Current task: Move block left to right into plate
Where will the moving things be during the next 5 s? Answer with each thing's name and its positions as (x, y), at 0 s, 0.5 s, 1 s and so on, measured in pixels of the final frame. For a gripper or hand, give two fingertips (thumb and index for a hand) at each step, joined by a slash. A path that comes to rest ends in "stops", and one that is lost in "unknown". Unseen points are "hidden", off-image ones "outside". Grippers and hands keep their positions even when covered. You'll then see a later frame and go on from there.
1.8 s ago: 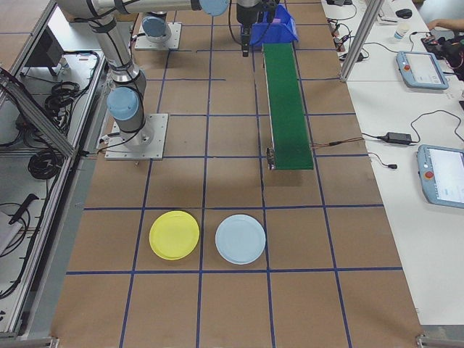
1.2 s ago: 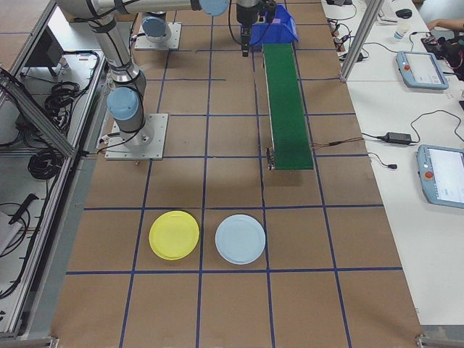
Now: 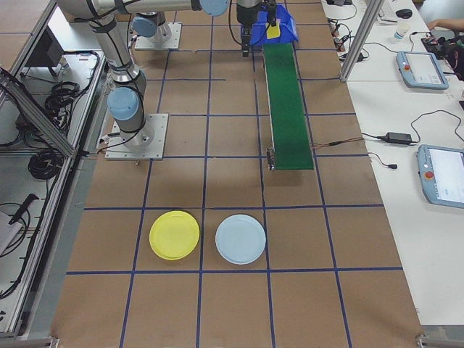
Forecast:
yellow cube: (273, 29) (275, 36) (278, 43) (279, 50) (280, 54) (281, 57) hidden hidden hidden (284, 73) (284, 79)
purple cube: hidden hidden hidden hidden hidden hidden hidden hidden hidden (280, 15) (286, 8)
left gripper: (245, 57)/(245, 49) (245, 57)/(245, 49) (245, 57)/(245, 49) (245, 58)/(245, 50) (249, 62)/(249, 54) (253, 71)/(254, 64) (260, 92)/(260, 84) (266, 114)/(267, 105) (278, 131)/(280, 121) (289, 144)/(290, 134) (284, 146)/(285, 136)
right gripper: (273, 28)/(273, 22) (276, 29)/(275, 23) (279, 30)/(278, 24) (280, 31)/(279, 24) (278, 30)/(278, 23) (277, 28)/(276, 21) (277, 24)/(277, 18) (278, 20)/(277, 14) (279, 20)/(278, 14) (282, 19)/(281, 12) (288, 9)/(287, 3)

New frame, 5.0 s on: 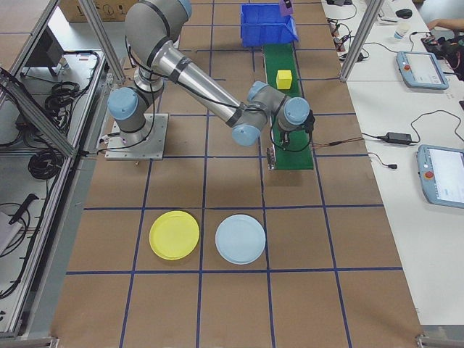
yellow cube: (284, 79) (285, 84) (286, 88) (287, 93) (287, 96) hidden hidden hidden hidden (290, 127) (289, 133)
purple cube: (286, 7) (284, 19) (282, 31) (281, 39) (280, 44) (281, 48) (282, 52) (283, 57) (283, 62) (284, 66) (285, 70)
left gripper: (284, 146)/(285, 136) (286, 147)/(287, 136) (288, 148)/(289, 137) (290, 148)/(290, 137) (290, 148)/(291, 137) (290, 147)/(291, 137) (291, 147)/(291, 136) (292, 143)/(292, 131) (292, 138)/(293, 126) (293, 136)/(293, 124) (290, 141)/(290, 128)
right gripper: (289, 8)/(287, 2) (287, 20)/(285, 14) (285, 32)/(283, 25) (283, 39)/(281, 32) (282, 41)/(281, 35) outside outside outside outside outside outside

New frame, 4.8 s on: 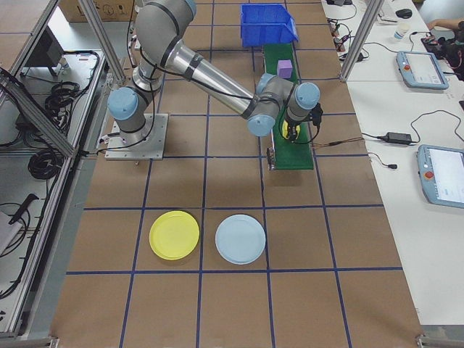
yellow cube: (291, 130) (286, 139) (281, 148) (254, 176) (205, 221) (191, 230) (183, 234) (175, 237) stops
purple cube: (285, 69) (286, 73) (286, 78) (287, 82) (287, 86) (288, 92) (289, 97) (289, 102) hidden hidden (291, 123)
left gripper: (292, 138)/(292, 125) (286, 147)/(287, 134) (280, 155)/(281, 143) (251, 185)/(252, 172) (201, 233)/(202, 219) (195, 241)/(195, 227) (195, 243)/(196, 228) (200, 241)/(201, 226) (240, 204)/(241, 191) (276, 171)/(277, 159) (290, 152)/(290, 140)
person's hand: (431, 29)/(427, 28) (431, 29)/(427, 28) (431, 29)/(427, 28) (431, 29)/(427, 28) (431, 29)/(427, 28) (431, 29)/(427, 28) (431, 29)/(427, 28) (432, 30)/(428, 28) (443, 36)/(439, 35) (451, 41)/(447, 41) outside

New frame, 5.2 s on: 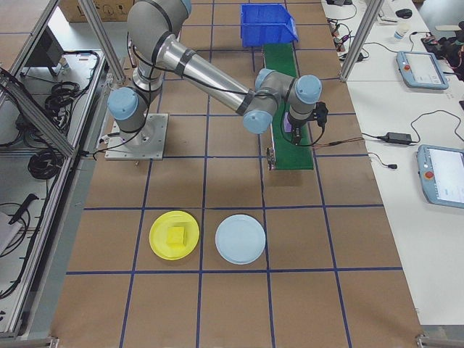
purple cube: (291, 123) (292, 127) (293, 131) (289, 143) (281, 162) (273, 182) (254, 211) (237, 238) stops
left gripper: (297, 143)/(297, 130) (297, 143)/(297, 130) (298, 142)/(298, 129) (295, 152)/(295, 138) (288, 171)/(288, 157) (280, 190)/(281, 176) (260, 222)/(260, 207) (242, 250)/(241, 234) (240, 251)/(240, 235) (236, 214)/(236, 201) (231, 163)/(232, 153)
person's hand: outside outside outside outside outside (447, 43)/(443, 43) (445, 44)/(440, 44) (442, 45)/(438, 46) (442, 45)/(438, 46) (442, 45)/(438, 46) (437, 37)/(432, 36)

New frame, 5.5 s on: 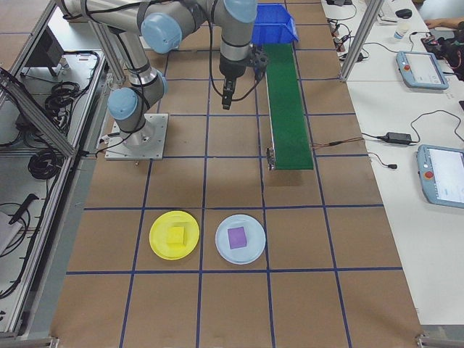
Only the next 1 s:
left gripper: (225, 109)/(227, 101) (233, 73)/(234, 65) (239, 60)/(240, 53)

